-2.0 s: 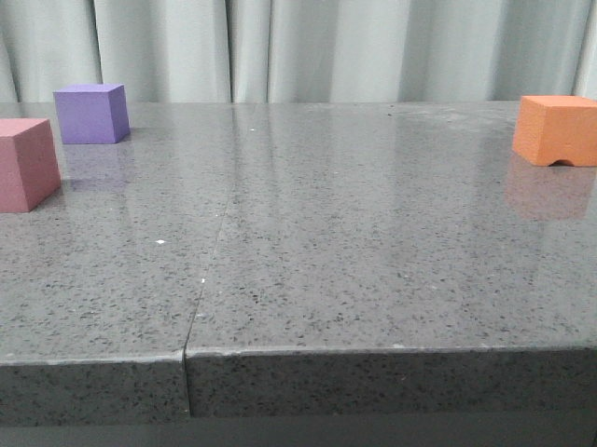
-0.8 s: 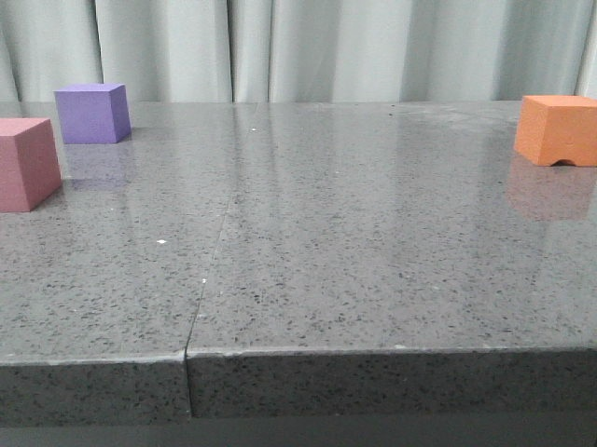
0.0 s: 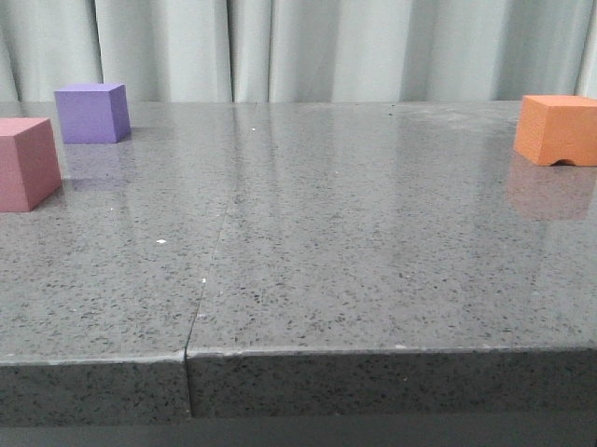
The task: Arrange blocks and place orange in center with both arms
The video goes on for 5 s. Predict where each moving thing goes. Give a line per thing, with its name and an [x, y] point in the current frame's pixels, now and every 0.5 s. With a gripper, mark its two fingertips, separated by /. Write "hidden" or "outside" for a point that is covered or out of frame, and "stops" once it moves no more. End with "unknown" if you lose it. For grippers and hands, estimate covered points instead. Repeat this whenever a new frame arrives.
orange block: [560, 130] [560, 130] [560, 130] [560, 130] [558, 126] [554, 115] [550, 104] [452, 105] [329, 109] [300, 122] [295, 133]
right gripper: outside outside outside [539, 80]/[595, 83] [523, 106]/[595, 108] [516, 109]/[590, 108] [510, 111]/[585, 108] [412, 113]/[486, 112] [292, 114]/[363, 116] [258, 125]/[335, 136] [248, 136]/[331, 155]

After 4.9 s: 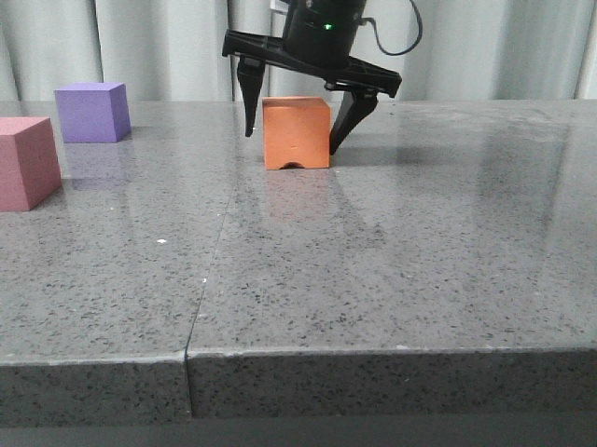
right gripper: [248, 136]/[331, 155] outside outside outside [530, 24]/[546, 15] outside outside outside outside outside outside

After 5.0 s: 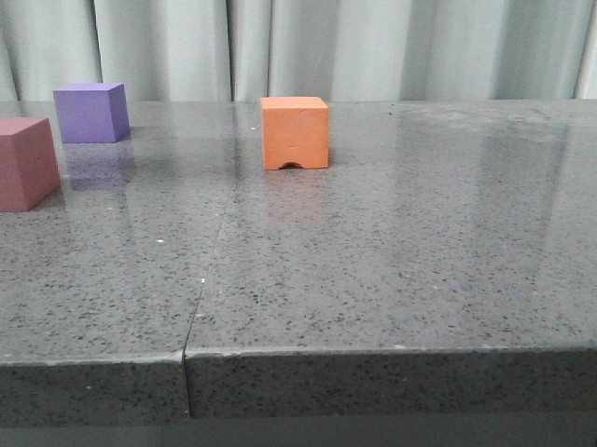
orange block: [295, 133] [295, 133] [295, 133] [295, 132] [296, 131] [244, 63] hidden hidden [36, 2] [45, 63] [54, 125]
left gripper: outside [303, 66]/[295, 60] [312, 123]/[300, 110] [296, 138]/[289, 122] [289, 143]/[285, 127] [251, 68]/[235, 57] outside outside outside outside [81, 129]/[13, 126]

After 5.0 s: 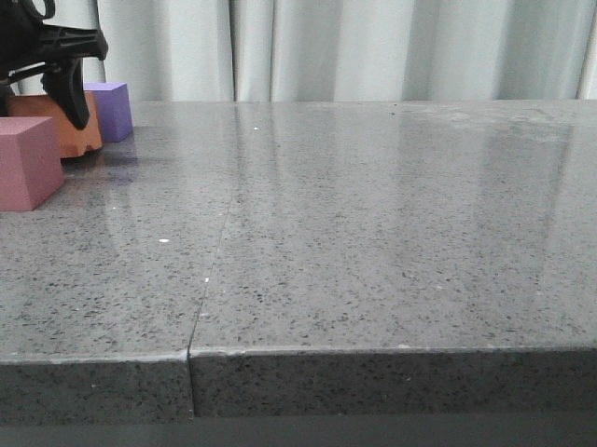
left gripper: [81, 129]/[13, 126] [89, 112]/[4, 116] [45, 47]/[0, 55] outside outside outside outside outside outside outside outside

